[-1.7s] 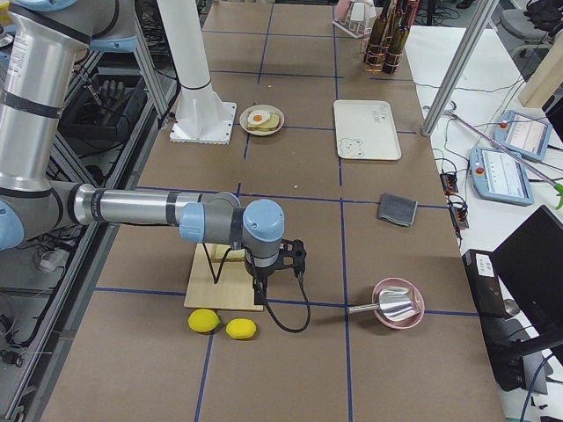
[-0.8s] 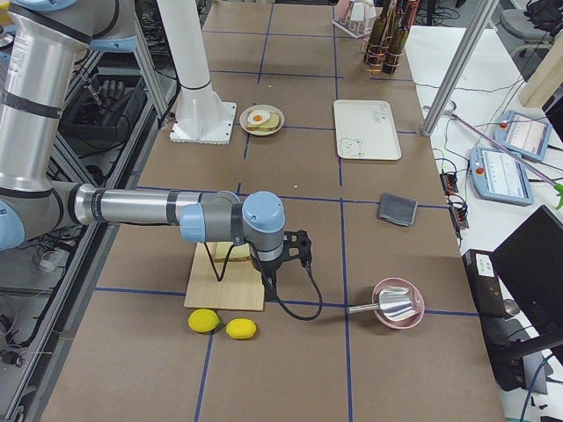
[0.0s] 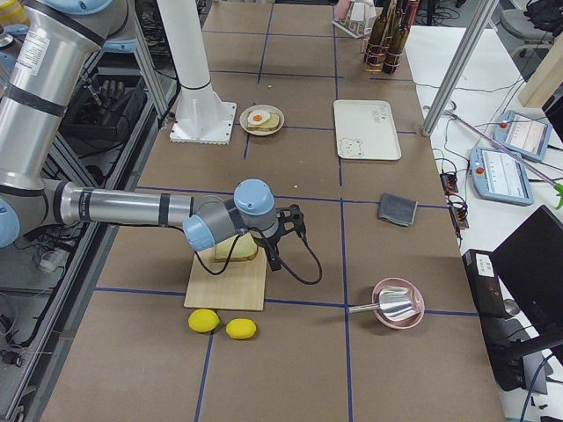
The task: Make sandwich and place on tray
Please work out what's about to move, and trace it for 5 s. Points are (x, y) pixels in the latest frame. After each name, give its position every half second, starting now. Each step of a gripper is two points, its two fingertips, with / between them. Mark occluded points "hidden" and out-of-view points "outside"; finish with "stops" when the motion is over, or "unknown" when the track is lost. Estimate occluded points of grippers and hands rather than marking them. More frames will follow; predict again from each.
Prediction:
plain bread slice: (236, 249) (236, 249) (236, 249) (236, 249) (236, 249) (236, 247) (238, 237) (240, 227) (254, 179) (268, 130) (269, 118)
robot's right gripper: (270, 239)/(276, 266) (256, 246)/(257, 271) (246, 248)/(246, 269) (241, 249)/(242, 266) (239, 249)/(240, 264) (238, 252)/(238, 255) (236, 246)/(236, 248) (242, 228)/(242, 229) (275, 181)/(275, 182) (280, 131)/(280, 132) (262, 115)/(262, 115)

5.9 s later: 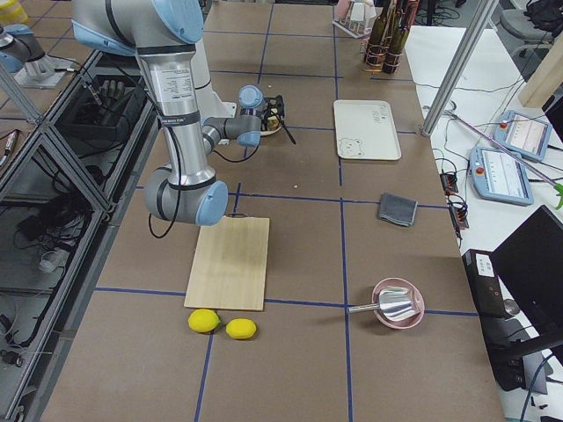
robot's left gripper: outside outside outside outside (321, 32)/(314, 35) (295, 69)/(293, 71) (278, 92)/(279, 95) (269, 103)/(270, 107) (265, 107)/(265, 109) stops
robot's right gripper: (267, 122)/(267, 123) (274, 115)/(275, 128) (290, 121)/(292, 139) (308, 154)/(315, 171) (308, 200)/(317, 220) (282, 245)/(289, 271) (263, 268)/(266, 298) (261, 270)/(263, 300) stops

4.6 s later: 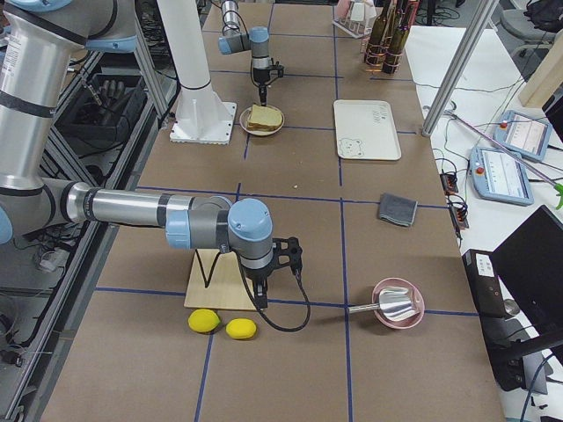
plain bread slice: (265, 117) (277, 112) (289, 107) (305, 105) (338, 111) (372, 118) stops
white plate with bread and fried egg: (261, 120) (273, 116) (285, 112) (301, 109) (334, 116) (367, 122) stops
robot's left gripper: (264, 109)/(264, 111) (263, 110)/(263, 110) (268, 107)/(268, 107) (300, 96)/(300, 96) (343, 97)/(343, 98) (361, 109)/(361, 109) (366, 103)/(368, 107) (359, 70)/(358, 77) (339, 31)/(333, 39) (318, 11)/(315, 16) (301, 6)/(298, 11)

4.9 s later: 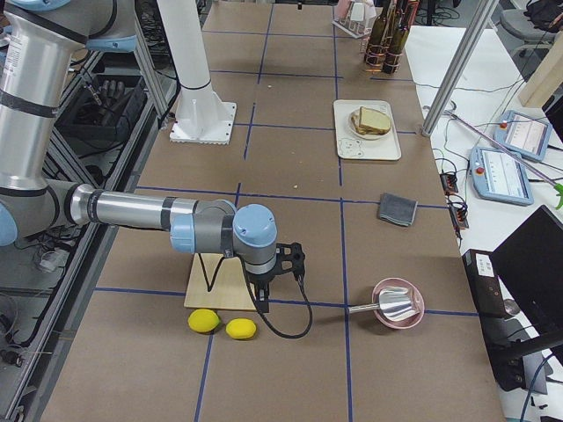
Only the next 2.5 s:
robot's left gripper: (303, 7)/(300, 12) (297, 4)/(294, 9) outside/(293, 1) stops

